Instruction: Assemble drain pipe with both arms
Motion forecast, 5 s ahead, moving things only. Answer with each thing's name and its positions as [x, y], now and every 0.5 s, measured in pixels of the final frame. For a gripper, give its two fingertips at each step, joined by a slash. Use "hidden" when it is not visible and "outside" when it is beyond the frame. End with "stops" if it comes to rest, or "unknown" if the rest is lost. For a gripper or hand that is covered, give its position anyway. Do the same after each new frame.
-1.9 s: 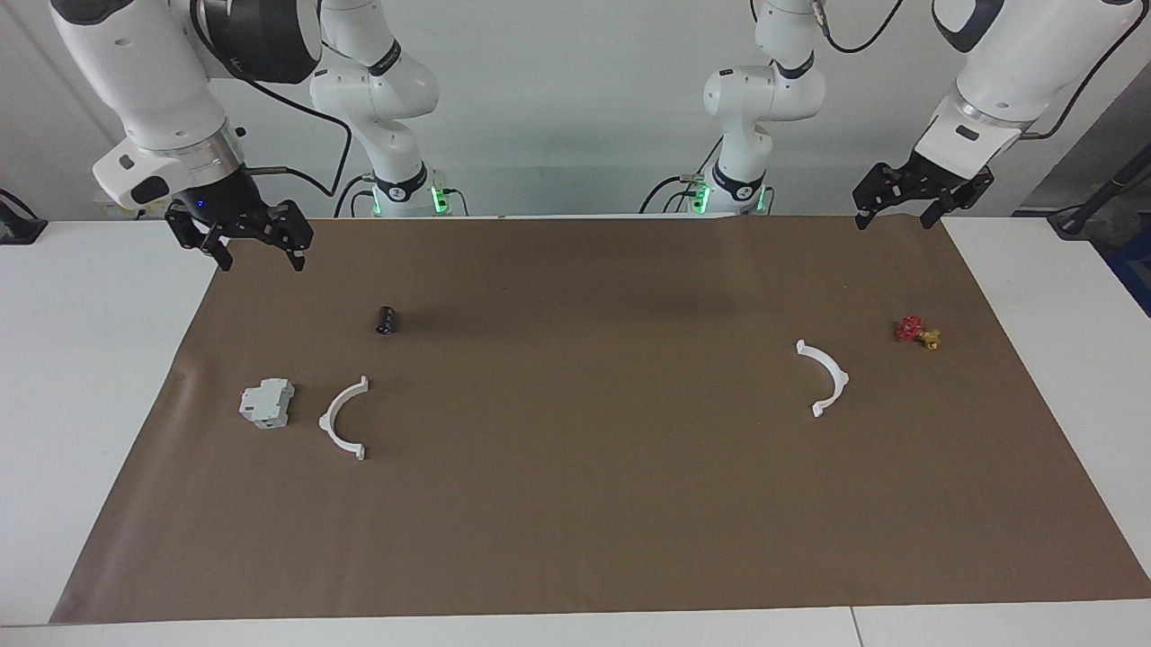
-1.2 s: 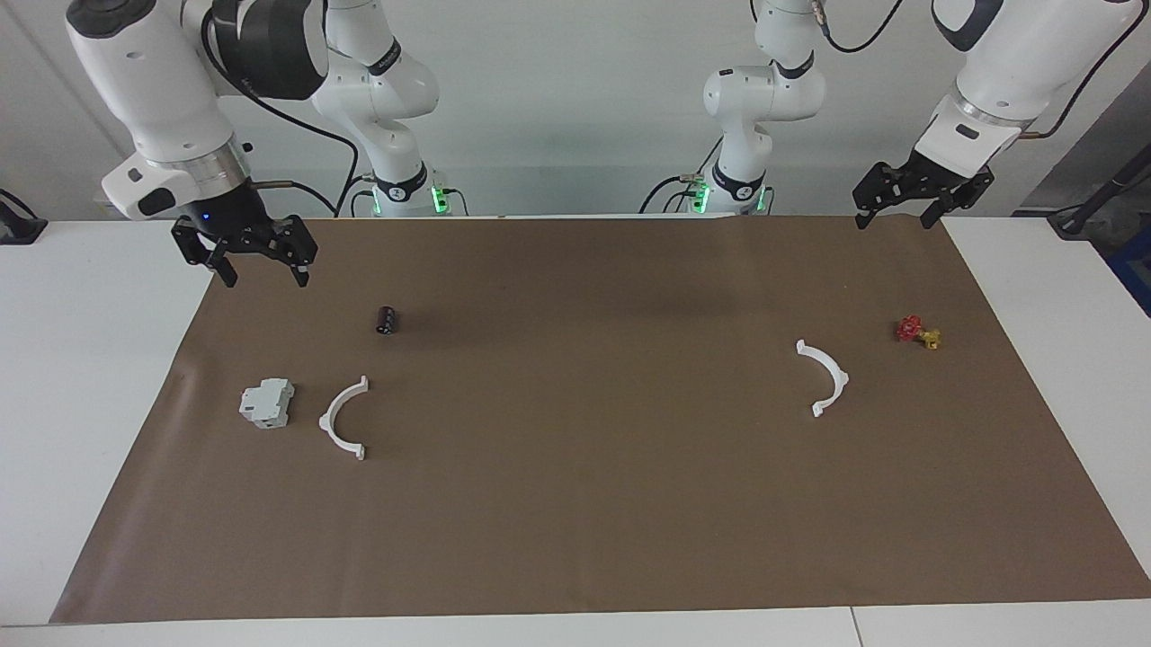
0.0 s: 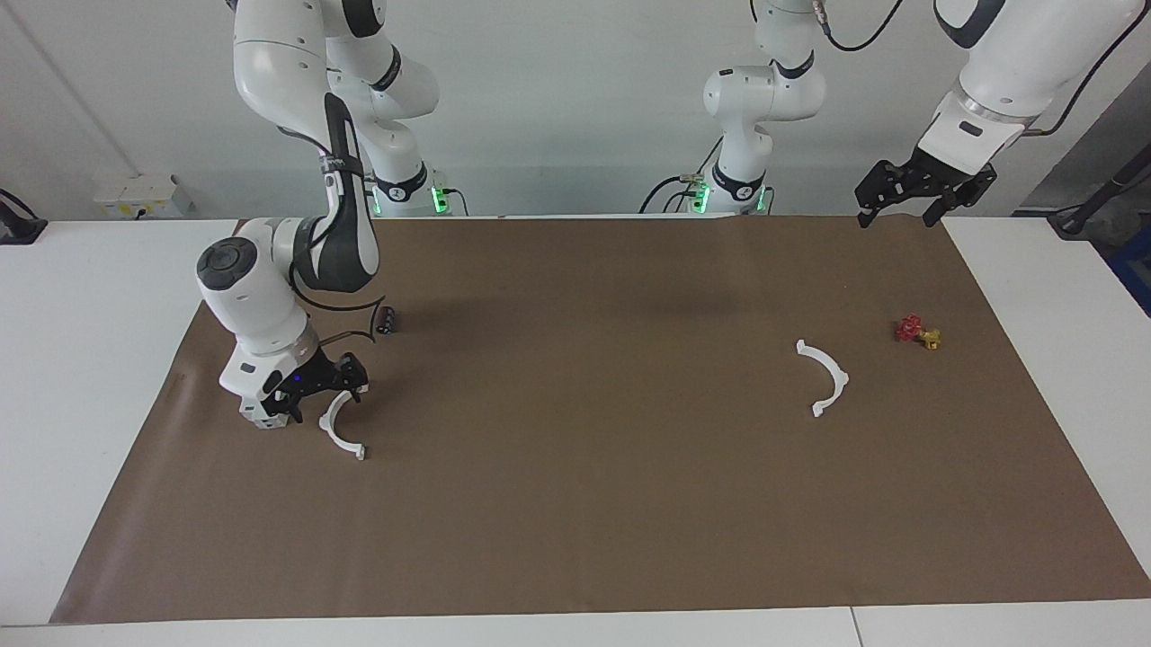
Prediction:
white half-ring pipe clamp: [343, 417] [343, 417] [343, 415] [343, 403] [410, 387] [506, 379] [563, 379] [584, 378] stops
robot's right gripper: [300, 419]/[354, 400] [293, 422]/[344, 404] [307, 427]/[341, 416] [319, 421]/[331, 417] [380, 389]/[393, 389] [486, 378]/[498, 379] [548, 385]/[559, 385] [563, 379]/[574, 379] [561, 379]/[580, 378] [522, 371]/[574, 374] [371, 359]/[430, 363]

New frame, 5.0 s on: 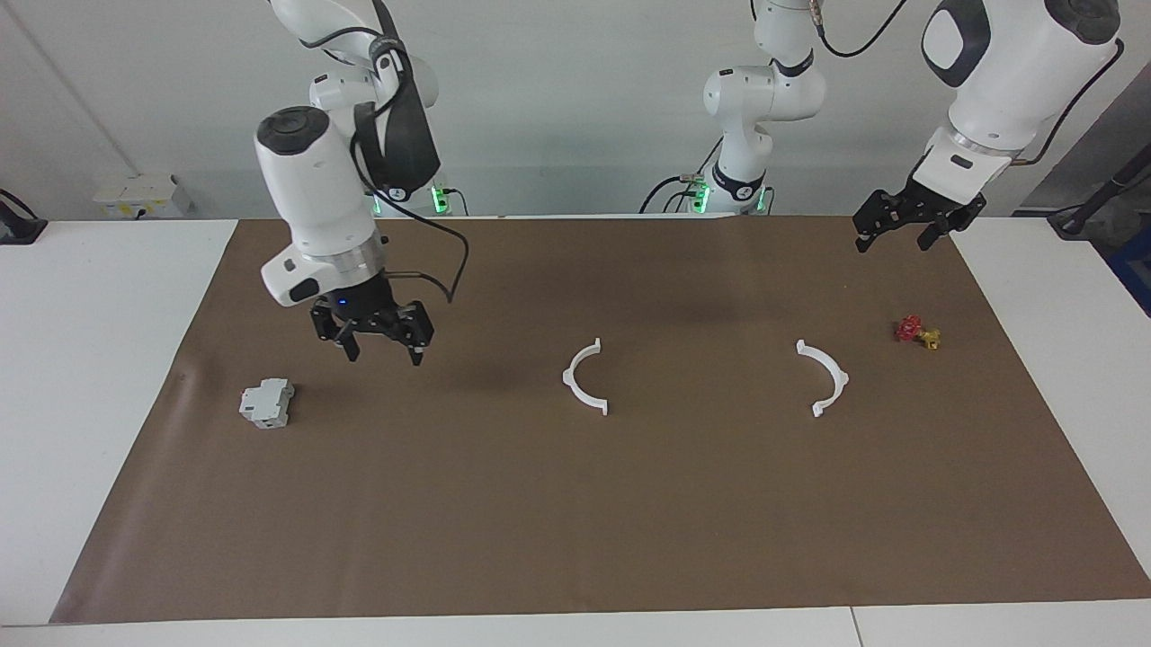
robot's left gripper: [868, 245]/[925, 242] [868, 294]/[918, 284] [865, 322]/[908, 308] [851, 352]/[887, 334] [826, 373]/[858, 353] [822, 374]/[855, 354] [822, 374]/[854, 355] [821, 374]/[847, 358] [832, 369]/[835, 368] [831, 368]/[834, 366] [842, 346]/[844, 344]
robot's right gripper: [359, 357]/[418, 361] [260, 304]/[322, 307] [235, 266]/[300, 266] [214, 265]/[280, 264] [212, 263]/[280, 263] [214, 254]/[283, 253] [230, 243]/[297, 242] stops

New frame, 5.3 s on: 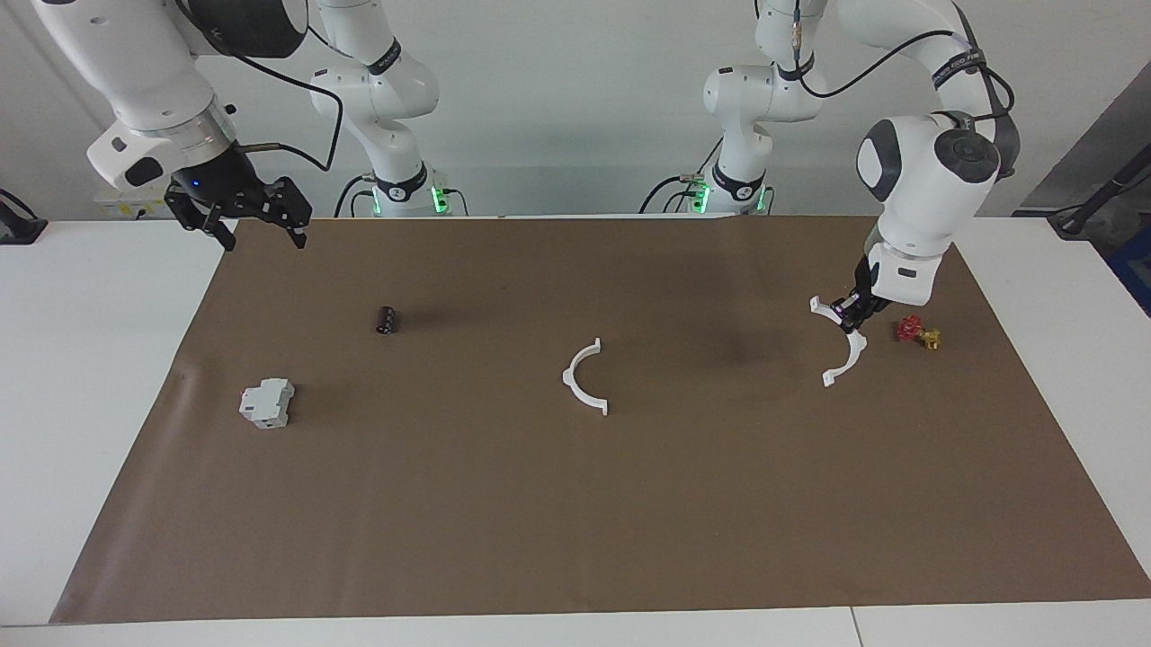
white half-ring pipe clamp: [840, 341] [847, 327] [822, 336] [774, 352] [718, 355] [676, 362] [656, 368] [646, 368] [641, 370] [636, 374] [630, 377]
robot's left gripper: [851, 329]/[854, 327] [859, 316]/[863, 314] [836, 322]/[839, 321] [785, 338]/[788, 336] [724, 342]/[727, 340] [684, 353]/[687, 352] [662, 360]/[665, 358] [651, 359]/[654, 358] [647, 361]/[650, 359] [643, 366]/[645, 365] [634, 367]/[637, 366]

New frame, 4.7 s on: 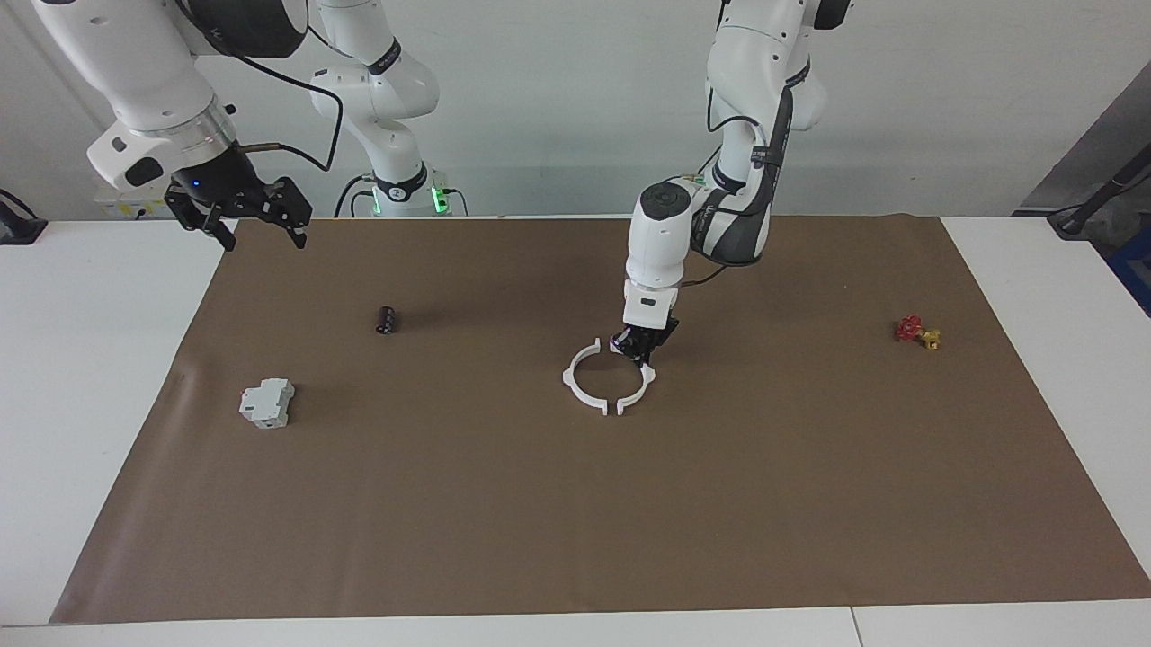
robot's left gripper: [639, 366]/[642, 364] [634, 368]/[637, 366] [632, 367]/[634, 365] [632, 367]/[635, 366] [630, 366]/[632, 365] [629, 367]/[632, 365] [626, 371]/[640, 363] [615, 373]/[653, 354] [620, 373]/[658, 353] [672, 341]/[714, 318] [770, 295]/[820, 275]

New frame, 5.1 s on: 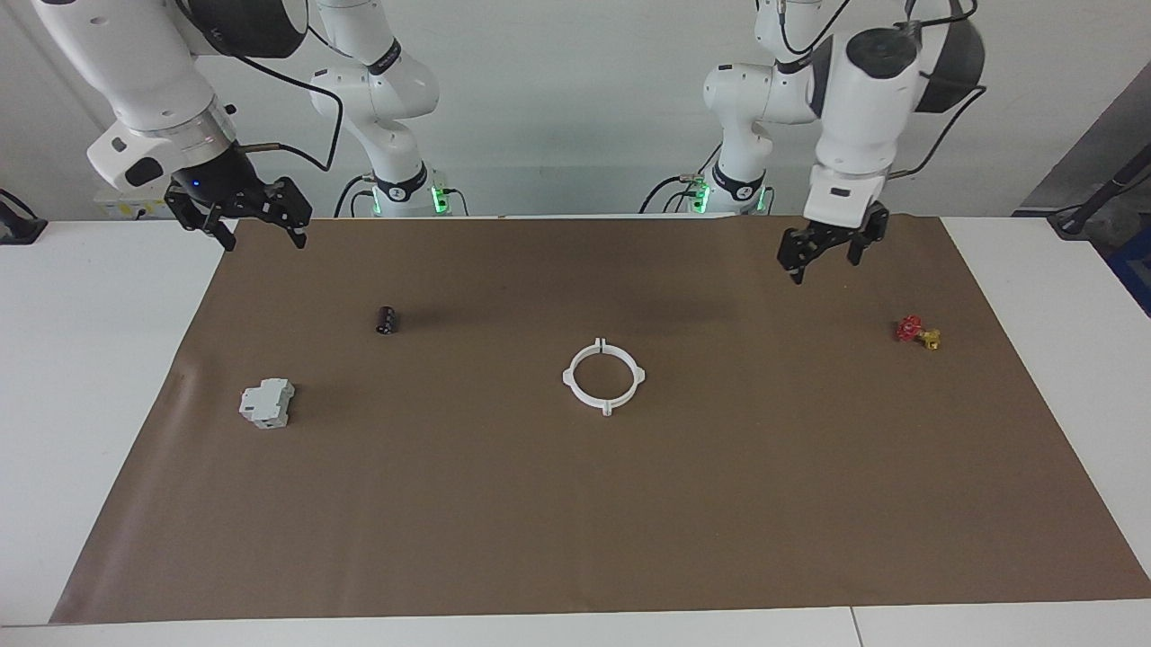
robot's left gripper: [804, 277]/[857, 259] [898, 232]/[957, 218] [897, 233]/[956, 220] [883, 250]/[939, 240] [879, 257]/[938, 254] [873, 267]/[931, 265] [866, 274]/[923, 269] [877, 267]/[938, 262] [899, 249]/[964, 244] [893, 247]/[958, 242] [890, 245]/[955, 240]

